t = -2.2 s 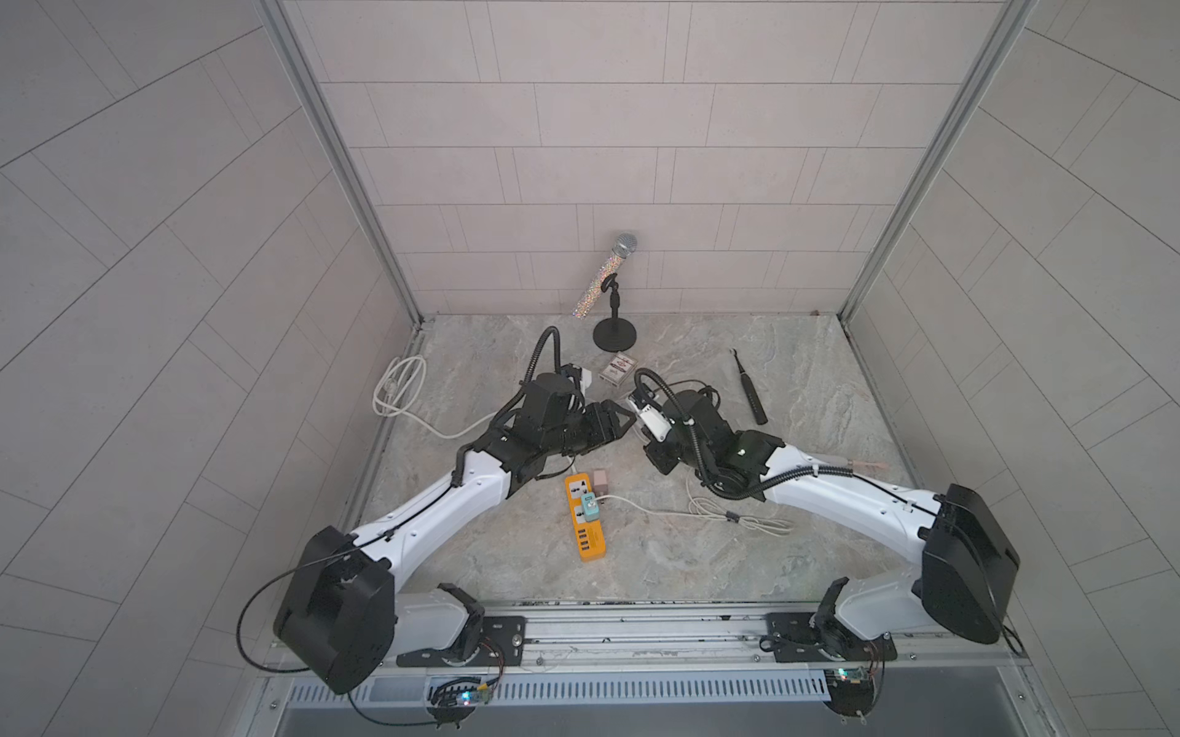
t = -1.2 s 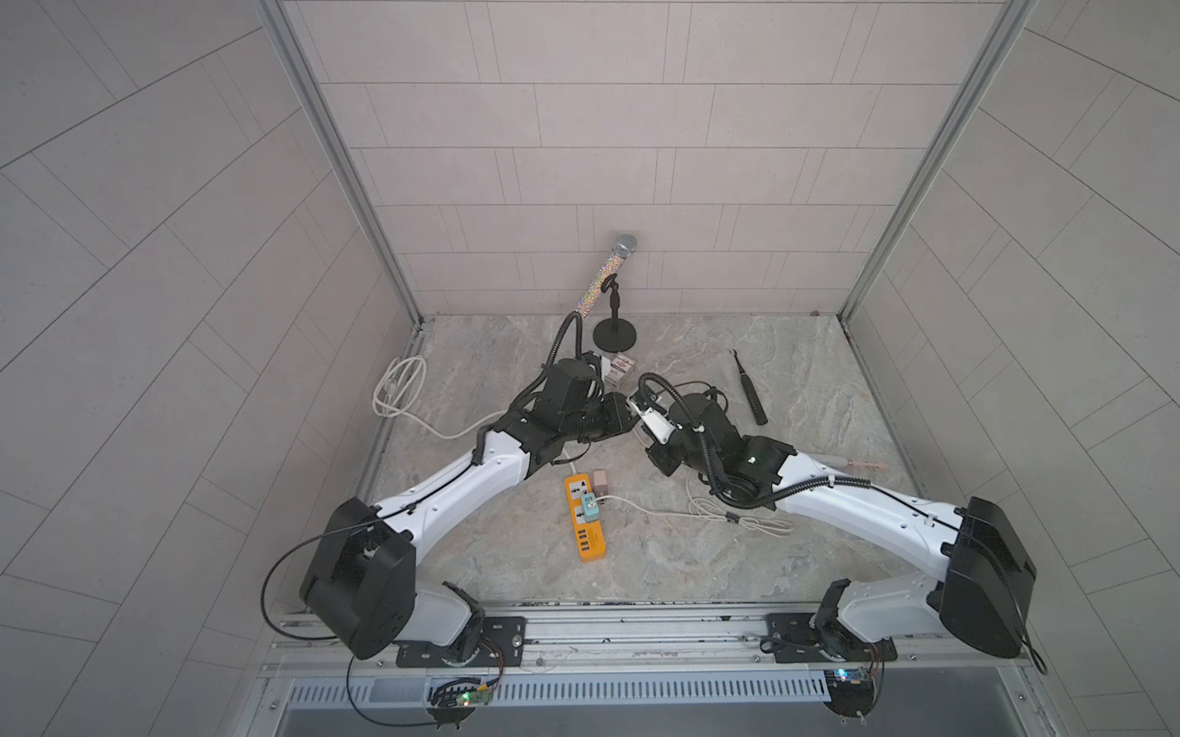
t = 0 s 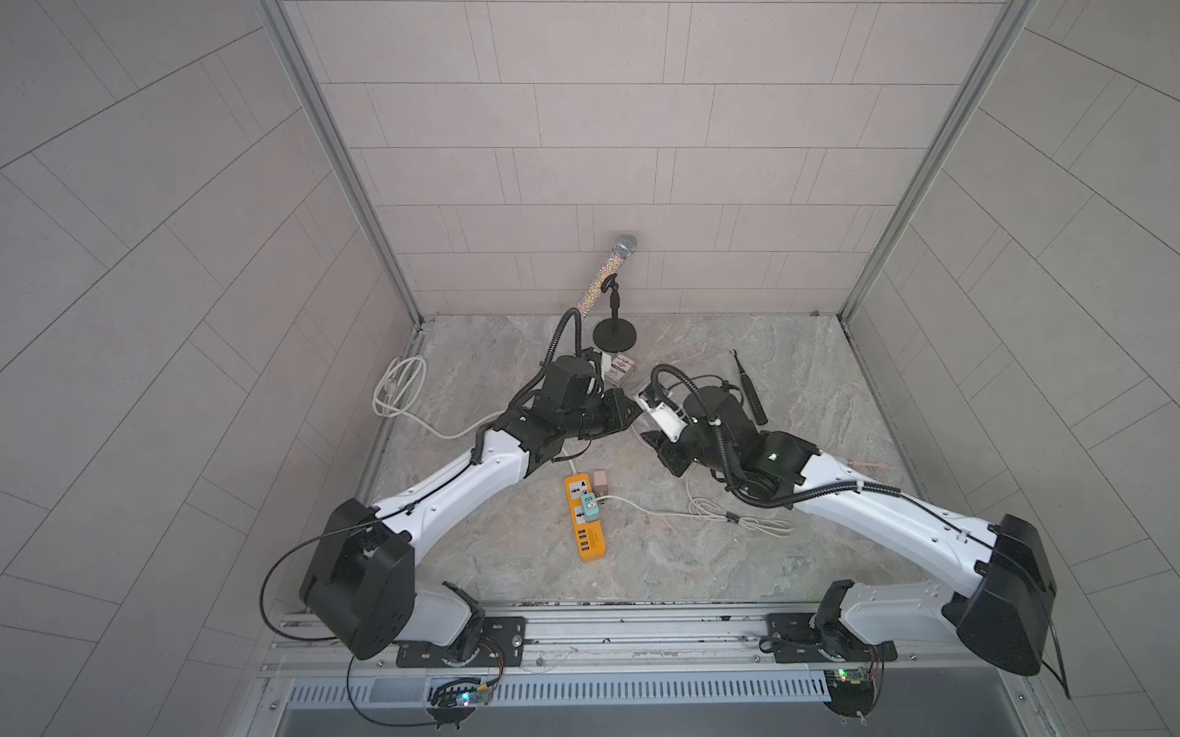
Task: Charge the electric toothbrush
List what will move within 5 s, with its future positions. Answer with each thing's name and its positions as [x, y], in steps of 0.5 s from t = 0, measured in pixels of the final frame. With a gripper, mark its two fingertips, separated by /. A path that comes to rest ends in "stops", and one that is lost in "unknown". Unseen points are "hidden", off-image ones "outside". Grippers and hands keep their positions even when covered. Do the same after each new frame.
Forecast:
white charging cable: [638, 435] [642, 431] [644, 433] [646, 437] [647, 440] [646, 443] [653, 452] [666, 462] [672, 468] stops
left gripper: [643, 407]/[642, 411] [653, 381]/[653, 387] [659, 384]/[659, 387] [659, 386]/[659, 390] [657, 386]/[657, 391] [656, 383]/[655, 390] [645, 396]/[641, 406] [625, 449]/[612, 454] [617, 488]/[593, 484] stops
right gripper: [642, 435]/[673, 474] [660, 418]/[656, 426] [665, 399]/[664, 406] [656, 397]/[656, 402] [656, 398]/[656, 402] [656, 398]/[656, 402] [664, 407]/[664, 411] [678, 425]/[678, 429] [684, 438]/[684, 443] stops

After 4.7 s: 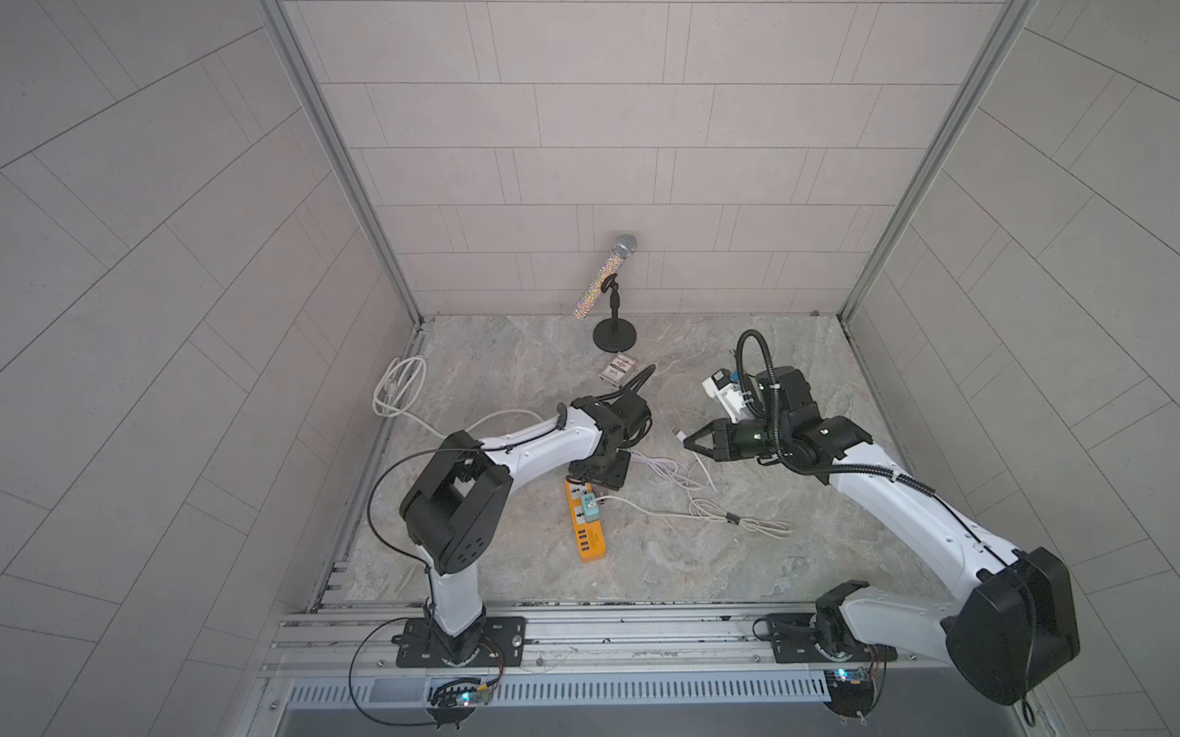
white charging cable: [673, 470] [673, 470] [673, 470] [668, 463] [666, 474] [684, 508] [685, 521] stops
white cable with black tie: [717, 510] [717, 510] [717, 510] [717, 510] [719, 515] [719, 530] stops
left gripper: [616, 488]/[590, 483] [611, 491]/[591, 486] [612, 493]/[595, 486] [611, 465]/[597, 458] [595, 484]/[584, 476] [601, 504]/[593, 493] [606, 516]/[600, 503] [607, 518]/[601, 505] [605, 523]/[601, 510] [602, 531]/[601, 518] [602, 537]/[602, 524]
right gripper: [684, 440]/[684, 446] [684, 442]/[684, 446] [684, 442]/[684, 447] [687, 437]/[687, 441] [689, 450]/[689, 455] [665, 485]/[666, 492] [650, 500]/[652, 507] [645, 502]/[647, 508] stops

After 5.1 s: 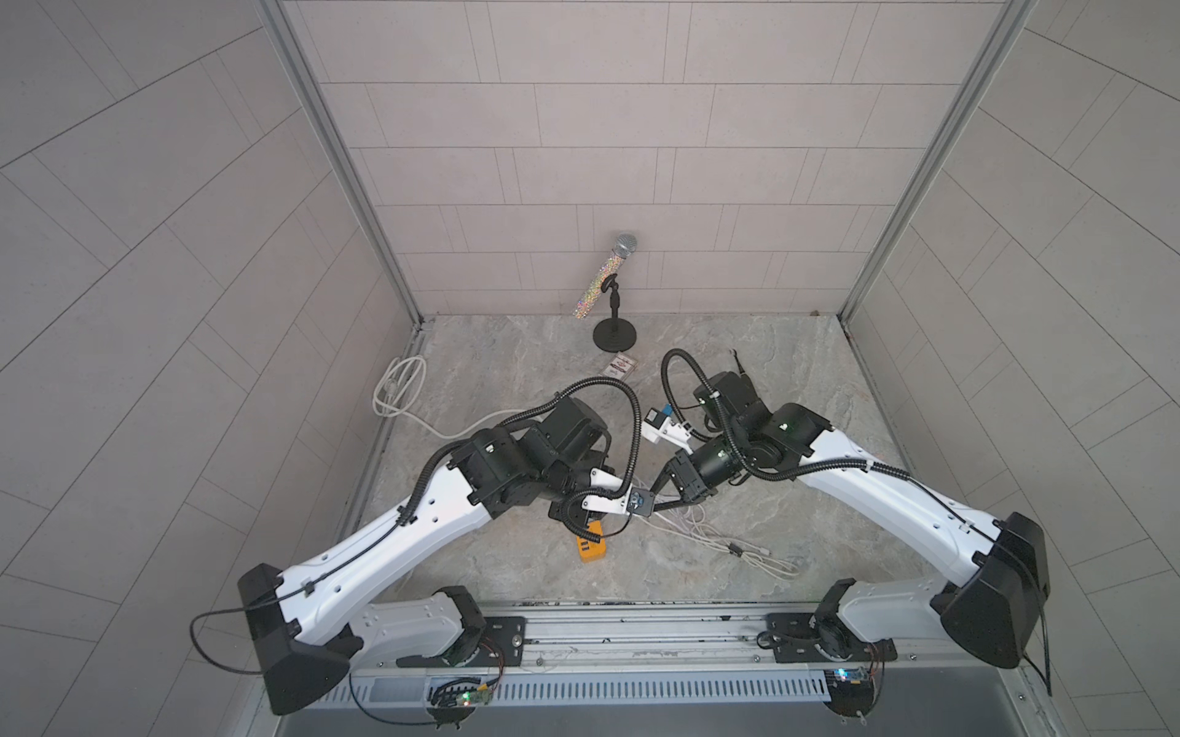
white charging cable: [677, 520] [677, 517] [677, 515] [675, 514] [666, 493] [656, 468] [650, 450] [653, 450] [654, 447] [651, 446] [641, 449]
left gripper: [603, 538]/[603, 525] [608, 544]/[608, 530] [611, 541]/[611, 526] [615, 540]/[615, 525] [620, 501]/[616, 488] [625, 457]/[617, 444] [631, 424]/[620, 413] [642, 424]/[631, 413] [646, 424]/[634, 412] [641, 428]/[627, 417] [592, 447]/[583, 464]
right gripper: [640, 505]/[642, 510] [635, 508]/[637, 514] [633, 507]/[635, 513] [634, 502]/[640, 512] [643, 476]/[649, 486] [654, 447]/[657, 457] [656, 423]/[658, 432] [634, 412]/[638, 423] [625, 409]/[629, 420] [625, 411]/[629, 420] [613, 422]/[618, 431]

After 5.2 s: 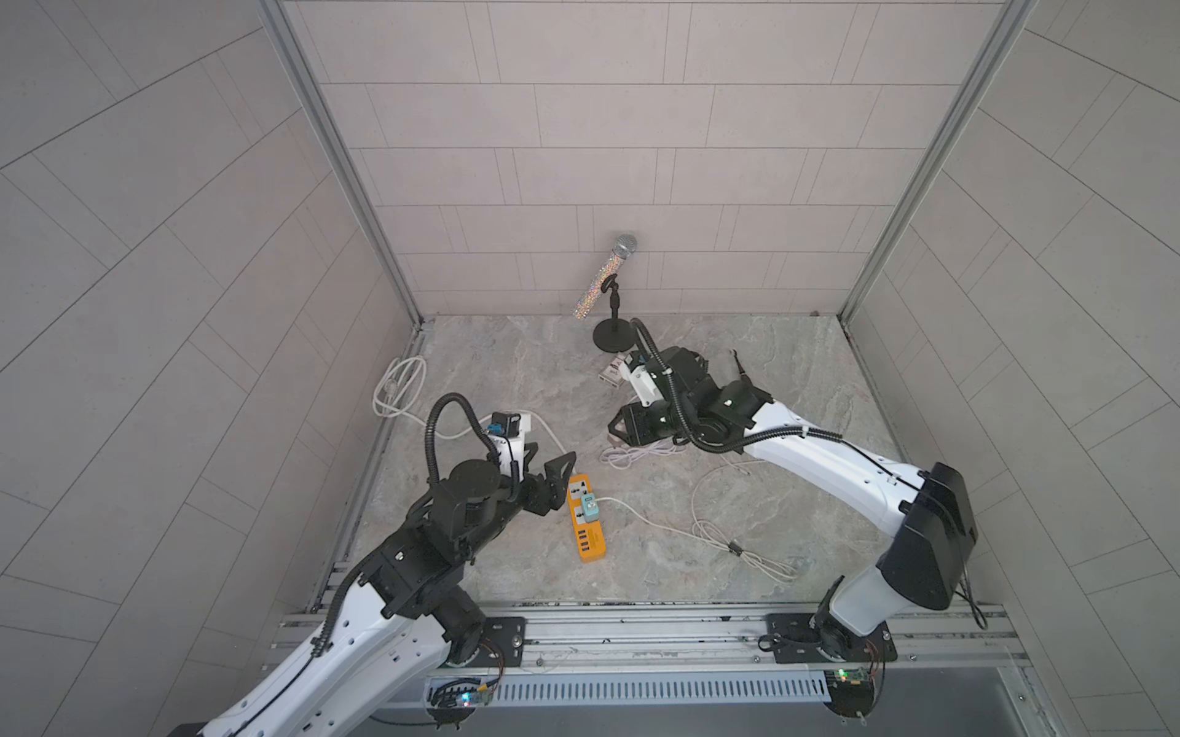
pink USB charger: [618, 427] [581, 455] [588, 462] [590, 469] [592, 474] [589, 477] stops
left gripper: [575, 453]/[568, 479] [555, 481]/[551, 508] [558, 487]/[554, 511] [560, 484]/[558, 504] [560, 483]/[559, 501] [554, 478]/[553, 498] stops
right gripper: [608, 426]/[614, 435] [573, 453]/[580, 461] [580, 460]/[588, 468] [582, 468]/[590, 475] [586, 472]/[592, 479] [583, 476]/[589, 484] [581, 483]/[584, 492] [581, 483]/[584, 492] [581, 483]/[584, 492] [582, 483]/[586, 494] [589, 474]/[594, 496]

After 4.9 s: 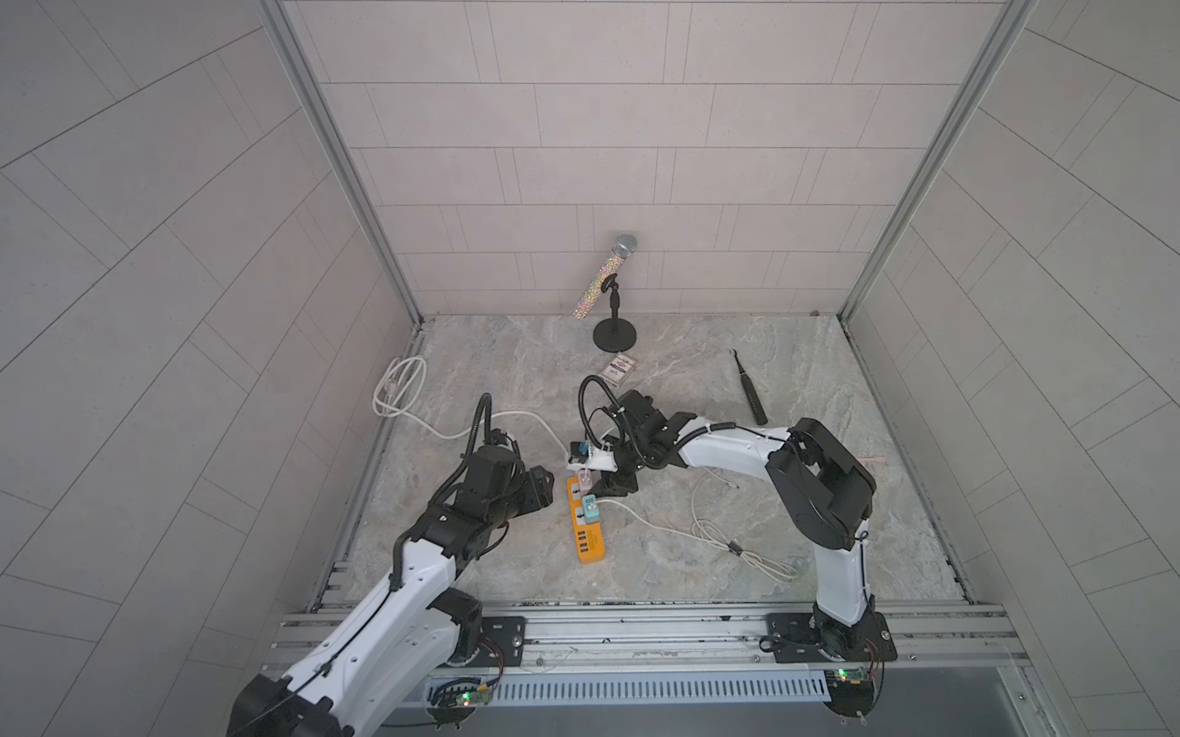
white charging cable: [636, 457] [636, 457] [636, 457] [637, 456] [638, 455] [642, 455] [642, 455] [642, 455] [642, 455] [646, 456] [666, 457]
left gripper: [553, 474]/[553, 494] [555, 470]/[553, 492] [559, 455]/[557, 479] [561, 447]/[558, 472] [566, 433]/[562, 461] [597, 409]/[588, 442] [701, 462]/[666, 485] [718, 482]/[687, 489] [718, 478]/[690, 482] [711, 476]/[699, 478] [704, 463]/[695, 467]
right gripper: [586, 475]/[592, 496] [599, 470]/[601, 496] [615, 469]/[610, 496] [623, 469]/[627, 495] [649, 462]/[678, 488] [732, 409]/[739, 435] [796, 415]/[784, 444] [801, 419]/[788, 449] [805, 422]/[792, 453] [804, 422]/[792, 453] [792, 416]/[788, 448]

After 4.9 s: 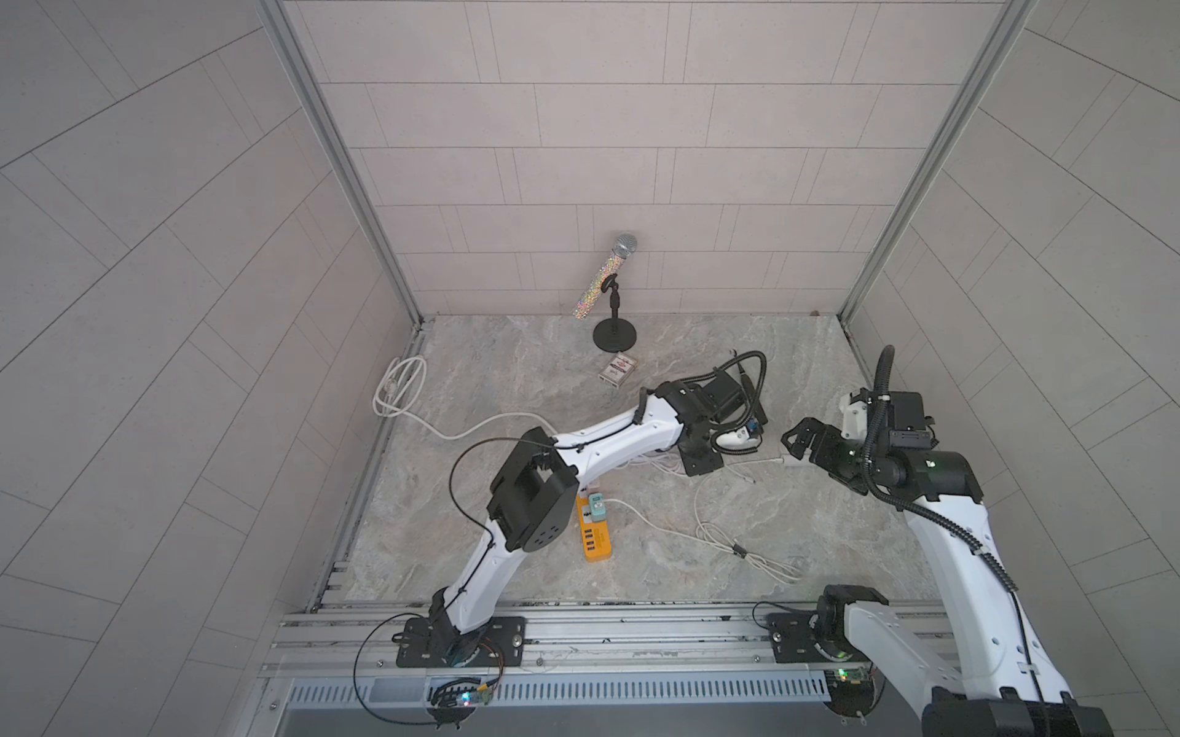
left gripper: [708, 470]/[699, 474] [688, 435]/[680, 440] [688, 435]/[681, 440] [691, 442]/[684, 447] [688, 441]/[681, 446] [713, 432]/[686, 455] [731, 418]/[702, 438] [746, 408]/[725, 419] [746, 403]/[741, 409] [734, 410]/[730, 416] [717, 417]/[713, 422]
right gripper: [798, 422]/[787, 451] [769, 394]/[791, 433] [764, 374]/[775, 405] [759, 376]/[768, 393] [758, 377]/[763, 386] [753, 375]/[757, 382] [743, 380]/[749, 390] [736, 385]/[744, 395] [736, 385]/[749, 401] [736, 385]/[760, 411] [739, 384]/[759, 405]

